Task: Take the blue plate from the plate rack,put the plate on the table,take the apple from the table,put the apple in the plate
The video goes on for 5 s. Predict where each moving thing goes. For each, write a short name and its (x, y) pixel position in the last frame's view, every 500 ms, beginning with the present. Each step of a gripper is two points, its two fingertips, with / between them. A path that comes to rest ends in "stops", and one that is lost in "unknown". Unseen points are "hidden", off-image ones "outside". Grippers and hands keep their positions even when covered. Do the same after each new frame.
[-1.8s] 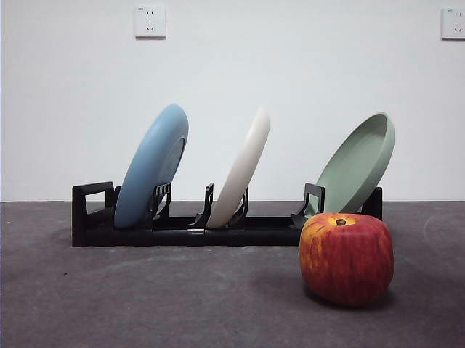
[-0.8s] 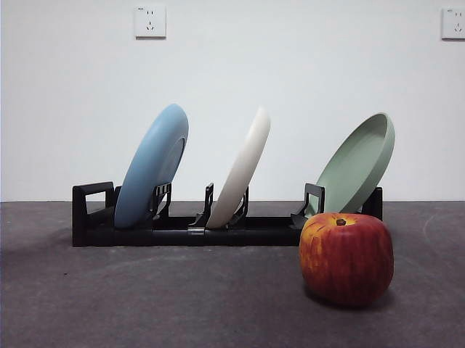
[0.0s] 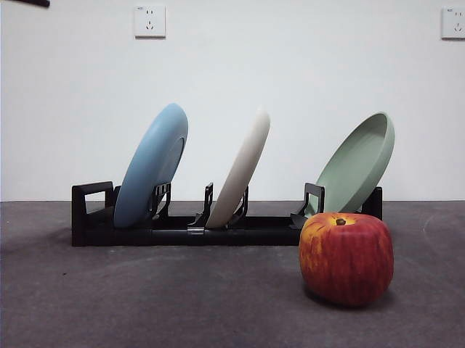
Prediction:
blue plate: (151, 166) (151, 166) (151, 166) (151, 165) (160, 128) (148, 38) (121, 3) (99, 11) (134, 139) (160, 219) (173, 267)
left gripper: (49, 5)/(73, 0) (99, 39)/(127, 12) (136, 93)/(168, 75) (167, 123)/(190, 115) (183, 82)/(190, 80) outside outside outside (196, 116)/(205, 123) (219, 212)/(226, 223) (222, 251)/(251, 276)

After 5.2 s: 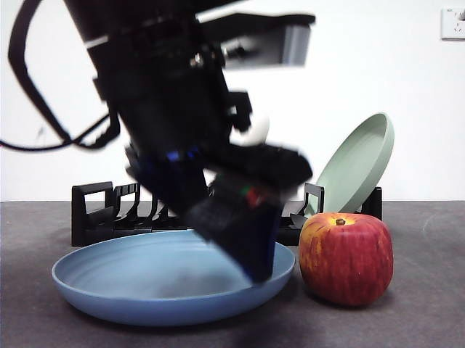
red apple: (346, 259) (346, 259) (346, 259) (352, 259) (275, 153) (203, 209) (192, 243) (179, 246) stops
left gripper: (215, 246)/(264, 282) outside outside outside outside outside outside outside outside outside (52, 50)/(48, 59)
right gripper: outside (412, 59)/(463, 64) (322, 194)/(388, 192) (314, 255)/(375, 240) (240, 146)/(307, 148) (166, 207)/(235, 200) (154, 246)/(222, 234) (148, 230)/(233, 223) (211, 0)/(285, 2) outside (387, 90)/(381, 83)

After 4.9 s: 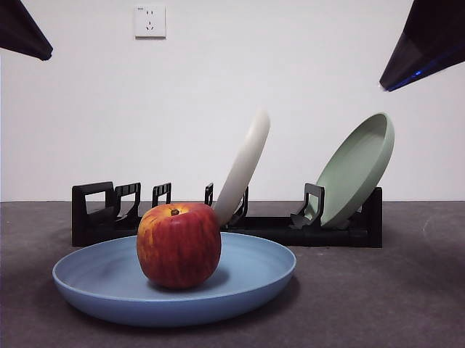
right gripper: (387, 90)/(381, 83) (387, 89)/(381, 82) (387, 88)/(381, 81) (388, 89)/(381, 82) (392, 86)/(385, 79) (419, 12)/(414, 7) outside outside outside outside outside

